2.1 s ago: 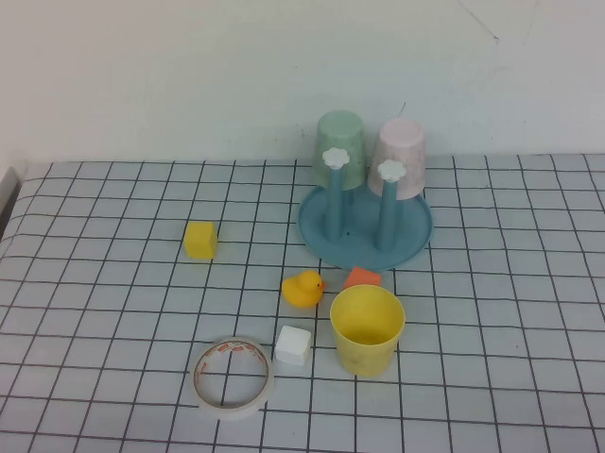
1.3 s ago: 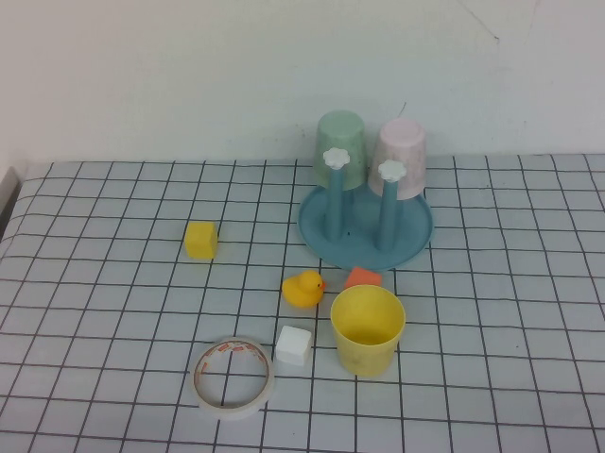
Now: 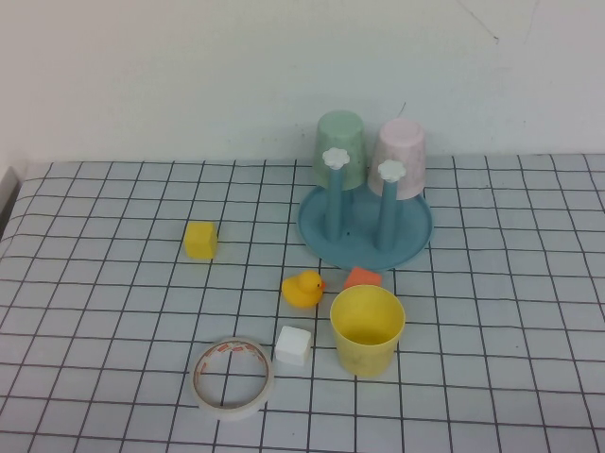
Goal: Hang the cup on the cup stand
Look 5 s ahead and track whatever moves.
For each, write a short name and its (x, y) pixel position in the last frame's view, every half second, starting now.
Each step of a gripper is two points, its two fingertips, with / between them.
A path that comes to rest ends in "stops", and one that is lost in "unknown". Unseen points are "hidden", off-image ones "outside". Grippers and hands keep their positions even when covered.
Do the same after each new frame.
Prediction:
yellow plastic cup: (367, 330) (367, 330) (367, 330) (367, 330) (367, 330) (367, 330) (367, 330) (350, 294) (328, 234) (292, 196) (290, 154)
robot's left gripper: outside outside (70, 326)/(70, 326) (210, 273)/(210, 274) (315, 277)/(330, 290) (324, 295)/(361, 320) (330, 313)/(358, 331) (320, 293)/(321, 294) (296, 211)/(297, 212) (256, 175)/(256, 176) (233, 132)/(234, 133)

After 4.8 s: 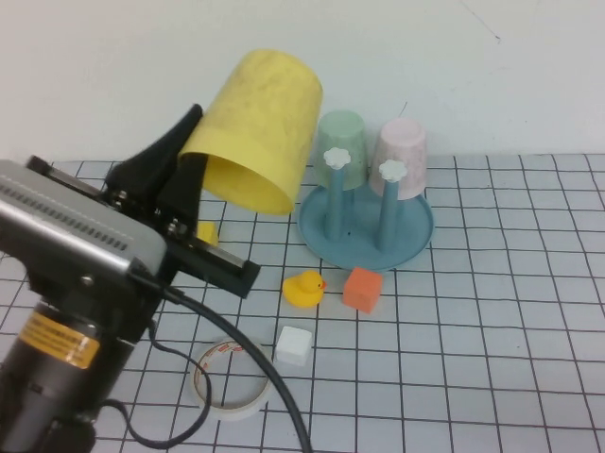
yellow plastic cup: (256, 132) (340, 186) (314, 168) (283, 148) (273, 144) (271, 146) (280, 151) (282, 152) (291, 139) (321, 96) (337, 90)
robot's left gripper: (208, 116)/(209, 117) (287, 157)/(288, 158) (292, 160)/(293, 161) (239, 135)/(240, 136) (227, 132)/(228, 132) (223, 131)/(224, 132) (235, 134)/(236, 135) (235, 135)/(237, 136) (217, 126)/(257, 144) (229, 161)/(268, 180) (199, 306)/(202, 307)
robot's right gripper: outside (603, 292)/(601, 325) (428, 175)/(430, 220) (361, 116)/(382, 160) (284, 74)/(312, 121) (261, 82)/(293, 128) (263, 80)/(294, 127) (265, 83)/(291, 124) (270, 72)/(300, 107) (284, 15)/(326, 21) (300, 64)/(345, 40)

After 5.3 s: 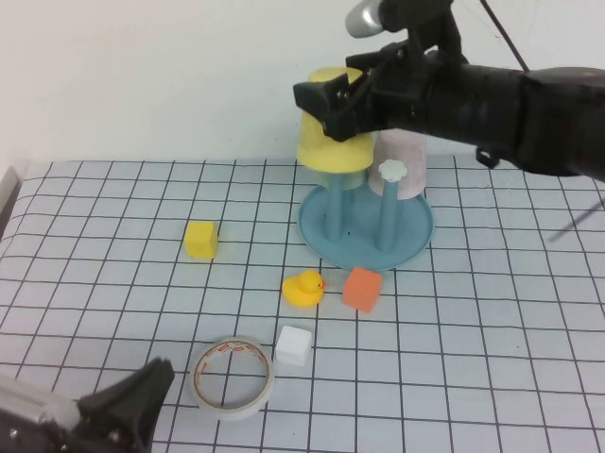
yellow plastic cup: (336, 121) (343, 115) (343, 125) (344, 127) (343, 141) (340, 185) stops
robot's left gripper: (166, 364)/(167, 364) (167, 372)/(167, 372) (167, 373)/(167, 373) (167, 373)/(167, 373) (167, 373)/(167, 373) (161, 369)/(161, 369) (85, 323)/(85, 323) (75, 319)/(75, 319) stops
robot's right gripper: (301, 90)/(344, 68) (306, 90)/(348, 72) (314, 96)/(357, 78) (308, 106)/(349, 88) (311, 104)/(357, 87) (327, 39)/(365, 32) (456, 59)/(456, 59) outside outside outside outside

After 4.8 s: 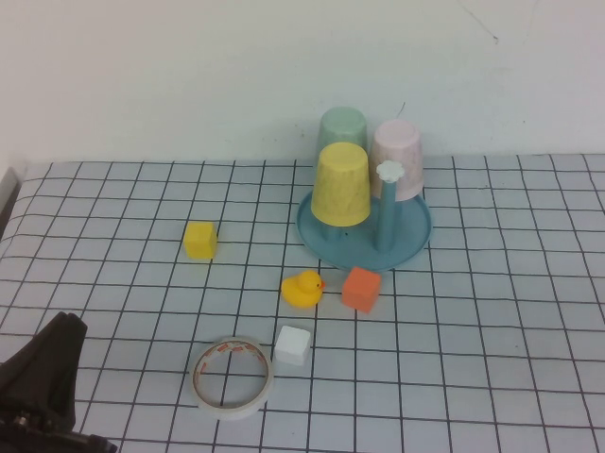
robot's left gripper: (75, 319)/(75, 319) (75, 319)/(75, 319) (79, 323)/(79, 323) (79, 323)/(79, 323) (80, 323)/(80, 323) (81, 324)/(81, 324) (53, 333)/(53, 333) outside outside outside outside

